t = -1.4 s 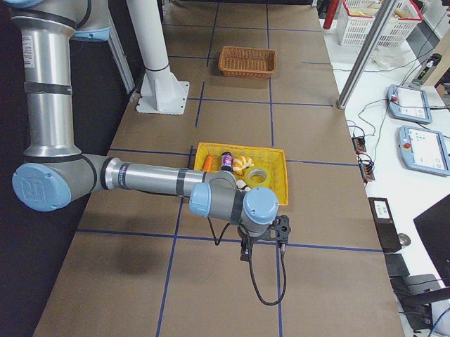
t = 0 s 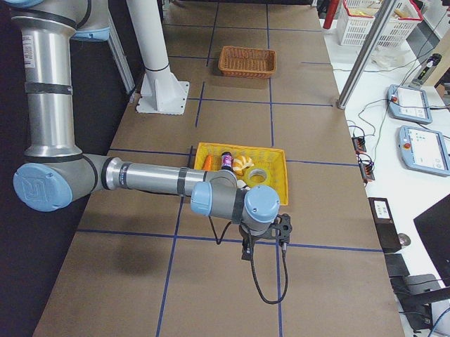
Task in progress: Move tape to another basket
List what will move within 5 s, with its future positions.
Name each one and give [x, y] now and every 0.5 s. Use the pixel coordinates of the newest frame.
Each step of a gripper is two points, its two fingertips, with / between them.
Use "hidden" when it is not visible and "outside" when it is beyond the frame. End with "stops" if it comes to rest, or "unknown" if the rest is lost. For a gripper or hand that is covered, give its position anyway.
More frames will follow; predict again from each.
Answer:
yellow tape roll: [257, 177] [257, 177] [257, 177] [257, 177] [257, 177] [257, 177] [257, 177] [257, 177] [257, 177] [259, 176] [267, 170]
robot's right gripper: [249, 226]/[246, 252] [254, 220]/[251, 247] [270, 202]/[269, 227] [275, 174]/[276, 196] [271, 166]/[273, 185] [266, 167]/[270, 185] [261, 173]/[265, 190] [259, 175]/[263, 192] [260, 178]/[263, 192] [261, 185]/[261, 189] [267, 177]/[268, 181]

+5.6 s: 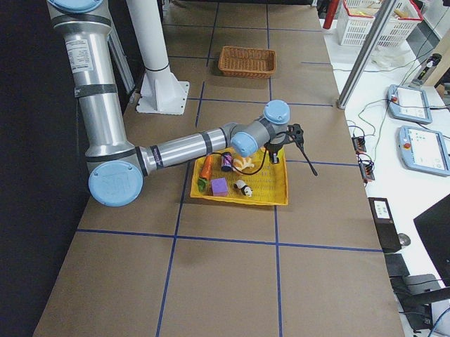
yellow tape roll: [271, 150] [268, 123] [264, 97] [259, 73] [242, 62] [229, 53] [219, 48] [216, 46] stops
robot's left gripper: outside outside/[267, 5] [271, 14]/[272, 18] [266, 28]/[269, 27] [257, 35]/[260, 30] [248, 32]/[253, 23] [239, 33]/[245, 21] [229, 38]/[236, 25] [223, 41]/[230, 28] [220, 44]/[227, 31] [218, 45]/[226, 32]
robot's right gripper: [271, 156]/[272, 160] [272, 123]/[272, 127] [266, 102]/[265, 106] [257, 84]/[256, 88] [242, 69]/[241, 73] [222, 60]/[221, 64] [214, 56]/[214, 60] stops

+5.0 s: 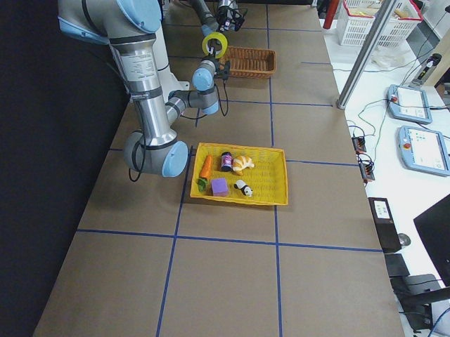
yellow tape roll: [214, 46] [214, 46] [214, 45] [214, 45] [221, 39] [228, 36] [235, 39] [240, 43] [242, 49] [244, 56] [245, 59]
robot's left gripper: [218, 45]/[226, 32] [217, 46]/[224, 32] [216, 46]/[223, 34] [218, 43]/[220, 40] [222, 39]/[224, 36] [232, 33]/[234, 30] [238, 39]/[239, 37] [243, 47]/[244, 47] [247, 55]/[248, 56] [246, 63]/[247, 64] [245, 64]/[245, 66]
robot's right gripper: [214, 53]/[214, 57] [214, 53]/[213, 57] [214, 53]/[213, 57] [213, 47]/[211, 62] [213, 47]/[211, 64] [217, 49]/[214, 66] [239, 61]/[236, 79] [264, 81]/[261, 99] [274, 105]/[276, 123] [271, 125]/[275, 141] [270, 135]/[274, 153]

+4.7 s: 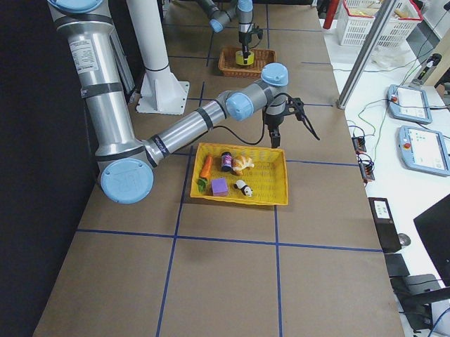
robot's left gripper: [245, 64]/[245, 65] [245, 61]/[246, 65] [248, 51]/[249, 58] [257, 32]/[257, 38] [264, 9]/[263, 14] [262, 1]/[261, 6] outside/[259, 3] stops
robot's right gripper: [271, 130]/[274, 147] [269, 144]/[274, 162] [263, 186]/[269, 208] [254, 209]/[258, 233] [254, 211]/[258, 236] [251, 214]/[254, 239] [247, 219]/[249, 245] [247, 222]/[249, 247] [256, 218]/[257, 245] stops

